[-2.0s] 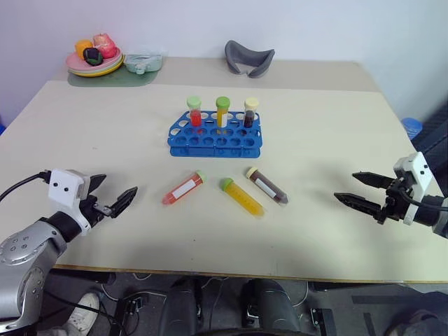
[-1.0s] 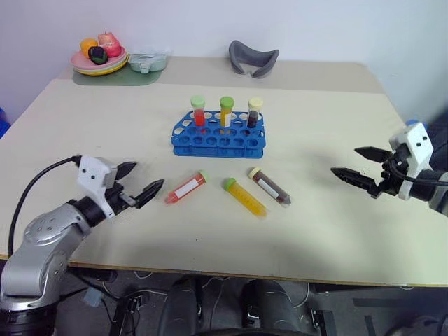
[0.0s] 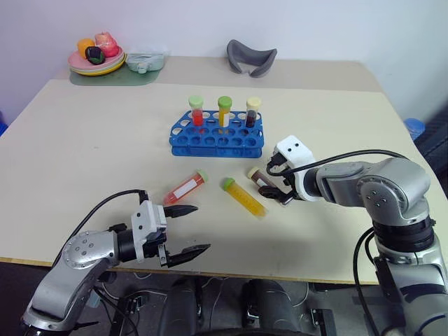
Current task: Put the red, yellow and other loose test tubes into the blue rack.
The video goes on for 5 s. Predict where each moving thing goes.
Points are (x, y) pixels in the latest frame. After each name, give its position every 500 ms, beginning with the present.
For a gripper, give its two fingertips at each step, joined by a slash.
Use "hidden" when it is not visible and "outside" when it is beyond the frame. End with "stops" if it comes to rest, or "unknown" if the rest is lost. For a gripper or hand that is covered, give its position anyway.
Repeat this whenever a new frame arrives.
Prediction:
brown test tube with cream cap: (267, 186) (267, 186) (267, 186) (267, 186) (267, 186) (267, 185) (267, 184) (248, 138) (234, 100) (247, 111) (250, 120)
left gripper: (198, 208)/(211, 245) (196, 206)/(209, 243) (197, 200)/(211, 236) (199, 201)/(213, 237) (201, 202)/(214, 238) (202, 202)/(215, 238) (202, 202)/(215, 238) (171, 181)/(193, 208) (183, 151)/(208, 175) (185, 147)/(211, 170) (184, 146)/(210, 168)
right gripper: (259, 190)/(279, 173) (262, 196)/(280, 178) (265, 197)/(280, 177) (263, 195)/(278, 176) (262, 194)/(277, 176) (264, 193)/(276, 179) (265, 191)/(274, 182) (244, 150)/(257, 136) (224, 108)/(242, 103) (237, 116)/(254, 113) (241, 125)/(257, 122)

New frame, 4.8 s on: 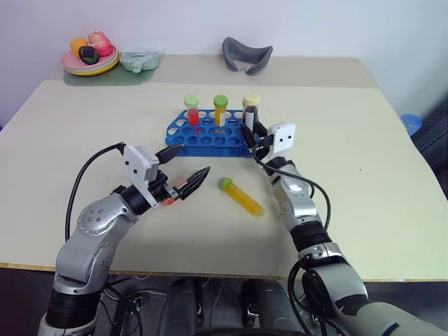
brown test tube with cream cap: (250, 120) (249, 121) (250, 127) (250, 133) stops
yellow test tube with green cap: (242, 197) (242, 197) (242, 197) (242, 197) (242, 197) (242, 197) (243, 196) (243, 196) (242, 196) (243, 196) (239, 182)
left gripper: (183, 145)/(210, 167) (184, 148)/(210, 170) (184, 149)/(210, 171) (184, 151)/(210, 173) (174, 169)/(195, 194) (174, 191)/(188, 220) (182, 208)/(192, 243) (188, 209)/(198, 245) (190, 209)/(200, 246) (191, 210)/(201, 247) (187, 205)/(199, 239)
right gripper: (241, 124)/(258, 121) (240, 126)/(257, 123) (238, 128)/(259, 123) (246, 118)/(276, 106) (255, 139)/(281, 119) (241, 202)/(262, 178) (239, 212)/(257, 190) (243, 214)/(258, 190) (243, 214)/(257, 191) (243, 208)/(255, 193) (239, 193)/(249, 182)

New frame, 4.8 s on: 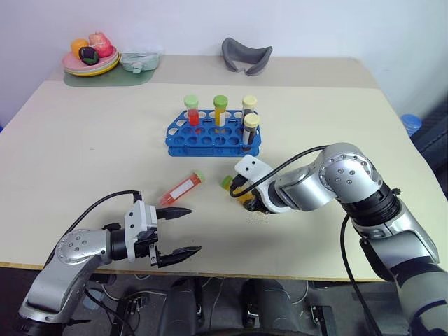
yellow test tube with green cap: (244, 195) (232, 161) (219, 127) (209, 108) (216, 113) (219, 117) (218, 119) (219, 121) (220, 123) (221, 127) (223, 131)
left gripper: (192, 211)/(202, 247) (180, 195)/(195, 226) (167, 180)/(188, 206) (159, 154)/(186, 174) (161, 148)/(189, 168) (163, 148)/(191, 167) (164, 150)/(192, 170) (164, 152)/(192, 173) (163, 154)/(191, 174) (156, 151)/(184, 171) (150, 149)/(178, 168)
right gripper: (244, 205)/(253, 195) (231, 174)/(243, 163) (217, 144)/(232, 131) (201, 118)/(218, 112) (208, 123)/(223, 118) (211, 125)/(227, 121) (210, 128)/(226, 124) (211, 129)/(227, 125) (211, 128)/(228, 123) (207, 121)/(230, 111) (203, 114)/(232, 98)

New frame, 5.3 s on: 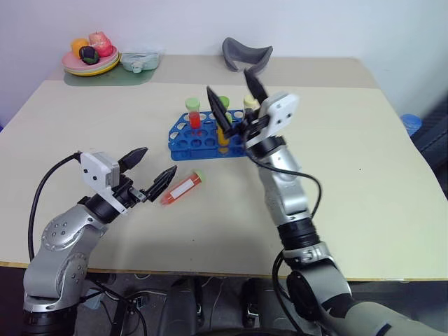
red test tube with pale green cap: (183, 188) (183, 188) (186, 187) (187, 186) (187, 186) (179, 182) (189, 152) (186, 109) (198, 114) (204, 118) (203, 122)
left gripper: (148, 148)/(176, 166) (155, 165)/(179, 178) (166, 177)/(185, 194) (178, 178)/(195, 197) (183, 181)/(192, 192) (176, 179)/(183, 186) (182, 151)/(195, 161) (178, 107)/(195, 110) (192, 111)/(208, 113) (197, 116)/(213, 119) (196, 120)/(212, 123)
right gripper: (207, 86)/(245, 69) (243, 160)/(264, 131) (256, 199)/(268, 163) (252, 207)/(264, 171) (249, 207)/(261, 171) (246, 205)/(258, 168) (244, 198)/(256, 162) (237, 186)/(253, 156) (237, 184)/(256, 157) stops

